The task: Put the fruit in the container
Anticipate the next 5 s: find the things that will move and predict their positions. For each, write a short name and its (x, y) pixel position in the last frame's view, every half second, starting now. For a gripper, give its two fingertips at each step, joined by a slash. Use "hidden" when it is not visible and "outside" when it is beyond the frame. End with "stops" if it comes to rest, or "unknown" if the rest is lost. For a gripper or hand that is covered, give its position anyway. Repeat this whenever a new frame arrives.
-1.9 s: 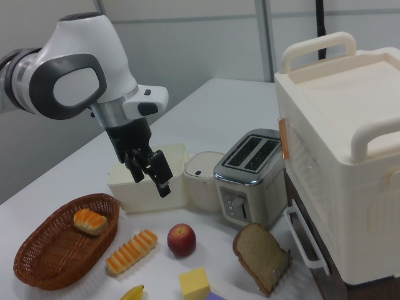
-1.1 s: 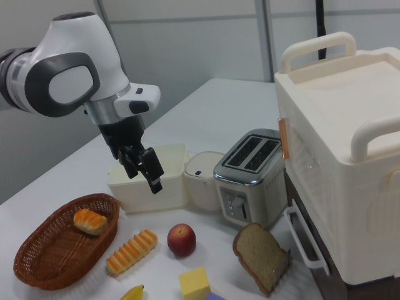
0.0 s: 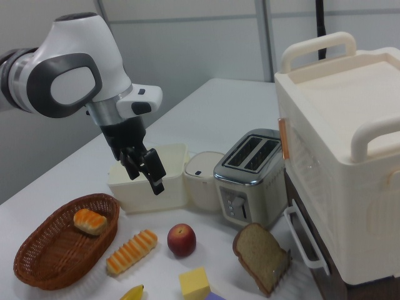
red apple: (182, 240) (182, 240) (182, 240) (182, 240) (182, 240) (182, 240) (182, 240) (182, 240) (184, 241) (188, 242) (191, 243)
gripper: (160, 192)/(137, 178) (162, 197)/(140, 184) (174, 207)/(153, 195) (177, 218)/(157, 206) (184, 226)/(164, 214) (191, 247)/(170, 238) (187, 245)/(165, 237) (186, 240)/(164, 234) (187, 235)/(165, 230) (199, 241)/(176, 236) (198, 243)/(179, 239)

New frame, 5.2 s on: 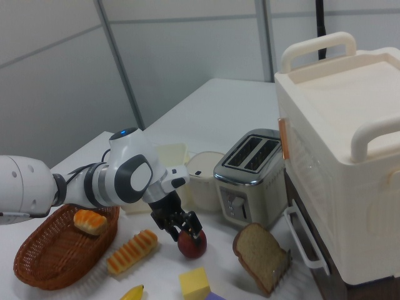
red apple: (192, 243) (191, 238) (172, 211) (149, 180) (138, 166) (141, 168) (144, 170) (150, 177) (156, 184) stops
gripper: (198, 243)/(179, 239) (198, 240)/(179, 237) (184, 213)/(167, 210) (152, 172)/(134, 172) (143, 162)/(125, 164) (150, 164)/(132, 167) (152, 169)/(134, 174) (153, 168)/(132, 172) (156, 167)/(134, 170) (128, 173)/(111, 169) (156, 191)/(139, 178)

